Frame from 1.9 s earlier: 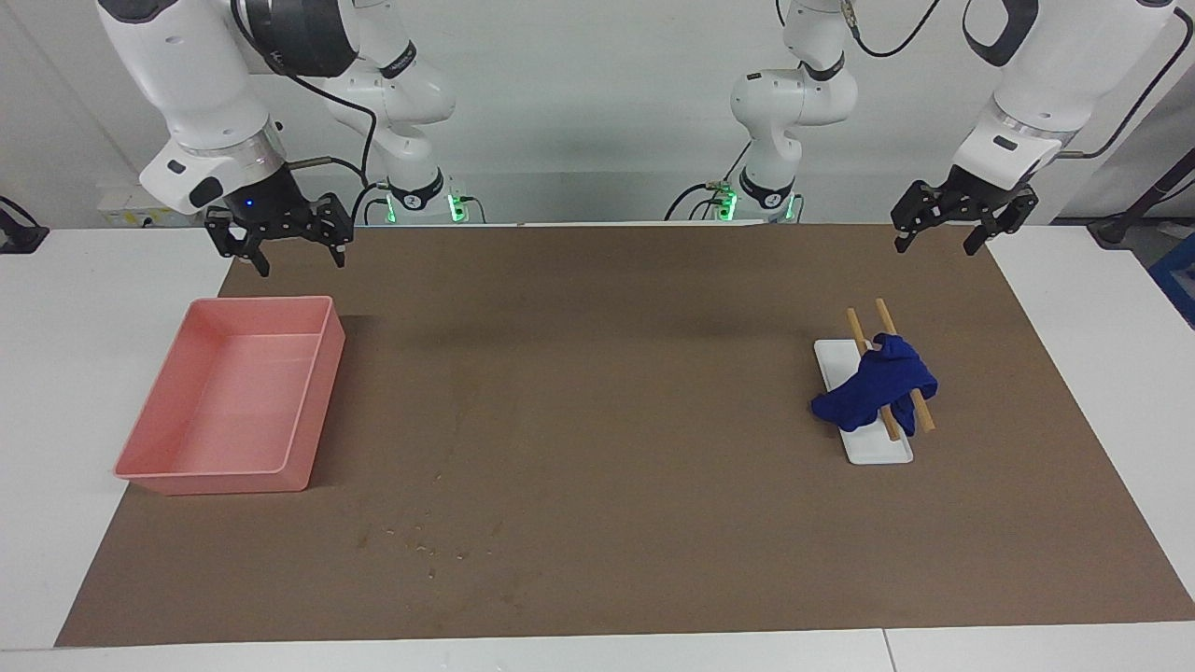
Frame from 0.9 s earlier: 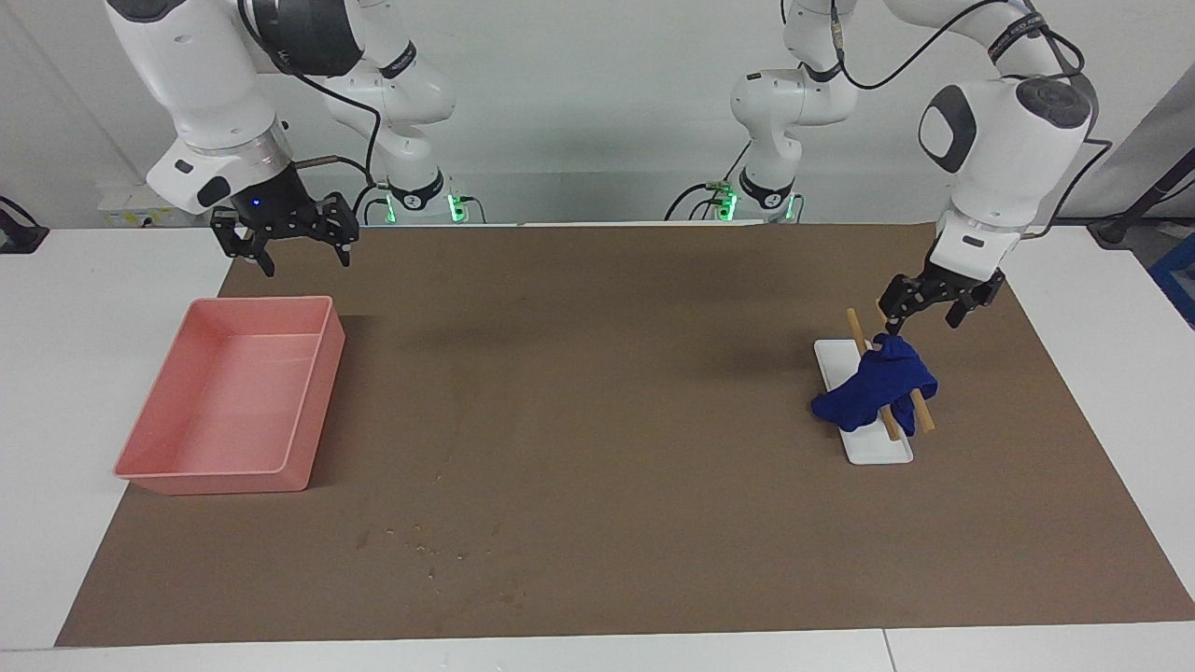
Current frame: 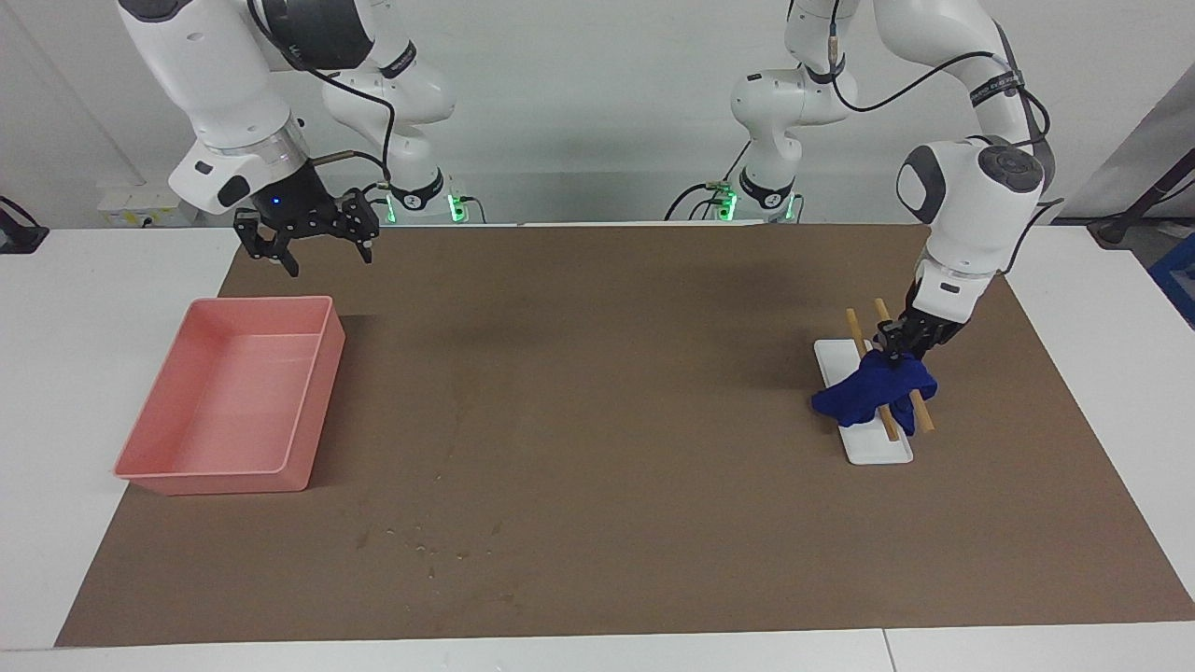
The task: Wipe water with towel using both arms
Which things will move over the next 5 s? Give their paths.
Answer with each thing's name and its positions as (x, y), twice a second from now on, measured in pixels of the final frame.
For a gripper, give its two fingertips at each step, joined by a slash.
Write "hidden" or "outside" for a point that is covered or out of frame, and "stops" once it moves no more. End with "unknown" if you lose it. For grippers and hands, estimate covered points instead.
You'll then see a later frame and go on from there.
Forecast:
blue towel: (876, 388) (879, 383) (888, 358) (834, 316) (711, 279) (637, 280) (609, 253) (591, 236) (592, 240) (564, 259) (500, 311)
robot's left gripper: (895, 364)/(917, 359) (909, 362)/(918, 359) (912, 342)/(916, 340) (835, 282)/(835, 280) (703, 258)/(703, 254) (653, 258)/(650, 255) (603, 224)/(601, 220) (603, 203)/(601, 200) (604, 205)/(601, 201) (643, 225)/(634, 211) (743, 267)/(774, 258)
robot's right gripper: (298, 272)/(366, 259) (333, 266)/(394, 256) (407, 244)/(458, 240) (490, 219)/(525, 226) (578, 225)/(585, 249) (588, 236)/(592, 267) (600, 240)/(605, 268) (607, 253)/(612, 266) (612, 256)/(614, 259) (598, 258)/(602, 259) (502, 305)/(508, 303)

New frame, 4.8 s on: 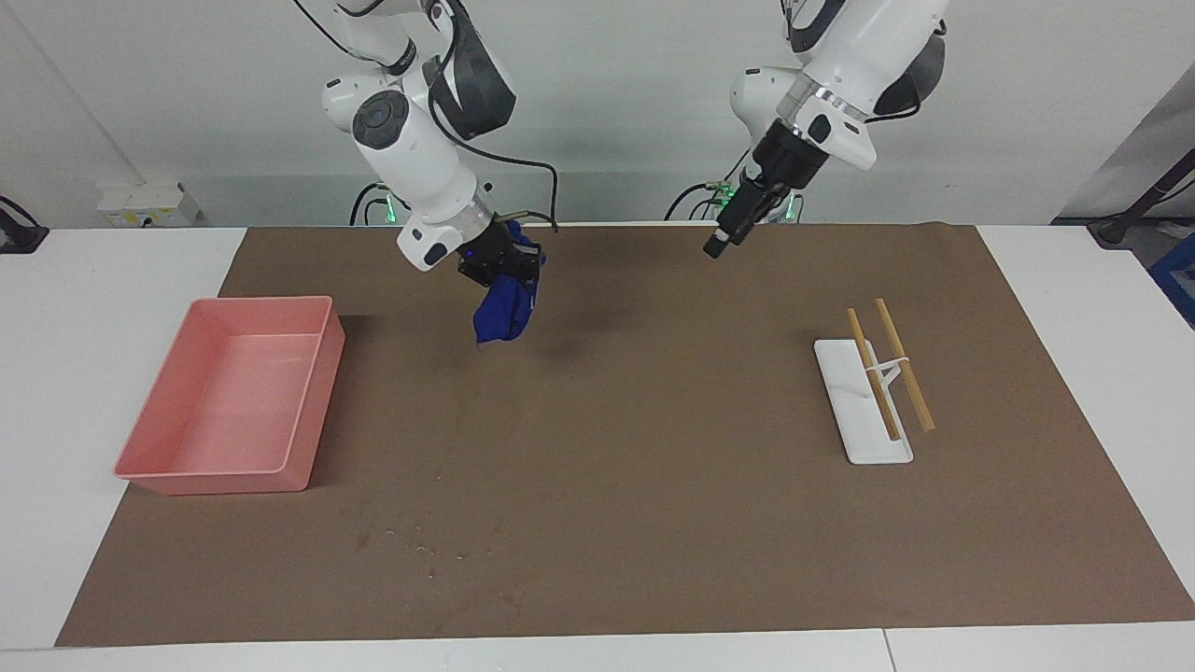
blue towel: (506, 297) (486, 340) (466, 367) (459, 377) (456, 387) (456, 401) (457, 411) (452, 428) (442, 447) (422, 466) (418, 473)
robot's left gripper: (707, 255)/(724, 242) (797, 279)/(850, 273) (858, 279)/(920, 282) (863, 280)/(925, 284) (875, 254)/(939, 258) stops
robot's right gripper: (524, 290)/(531, 289) (490, 339)/(496, 337) (458, 365)/(464, 362) (459, 372)/(465, 370) (455, 381)/(461, 379) (455, 397)/(462, 395) (456, 406)/(463, 403) (453, 416)/(460, 414) (437, 446)/(443, 443) (413, 463)/(421, 460) (405, 471)/(413, 468)

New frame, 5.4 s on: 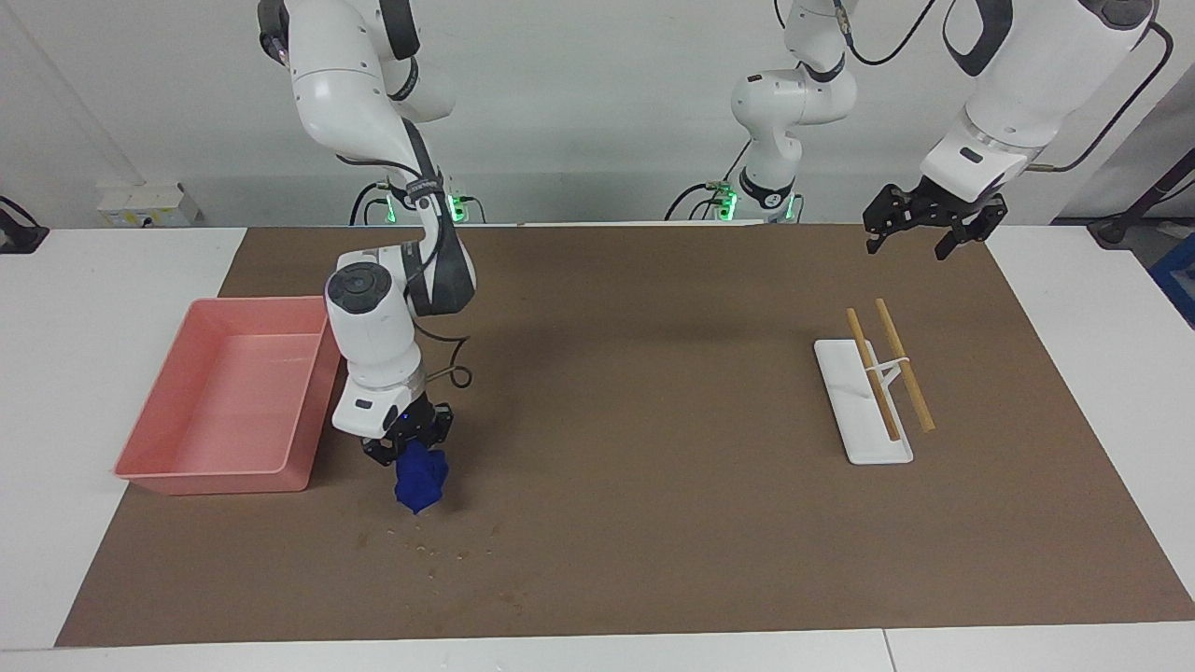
blue towel: (420, 476) (323, 422) (236, 388) (250, 399) (263, 405) stops
robot's right gripper: (416, 465)/(423, 462) (340, 401)/(349, 397) (220, 375)/(228, 371) (226, 382)/(256, 366) (233, 325)/(296, 294) (318, 236)/(384, 221) (313, 251)/(381, 236) (310, 268)/(379, 256) (304, 276)/(373, 266) (313, 267)/(379, 262) (312, 267)/(379, 261)

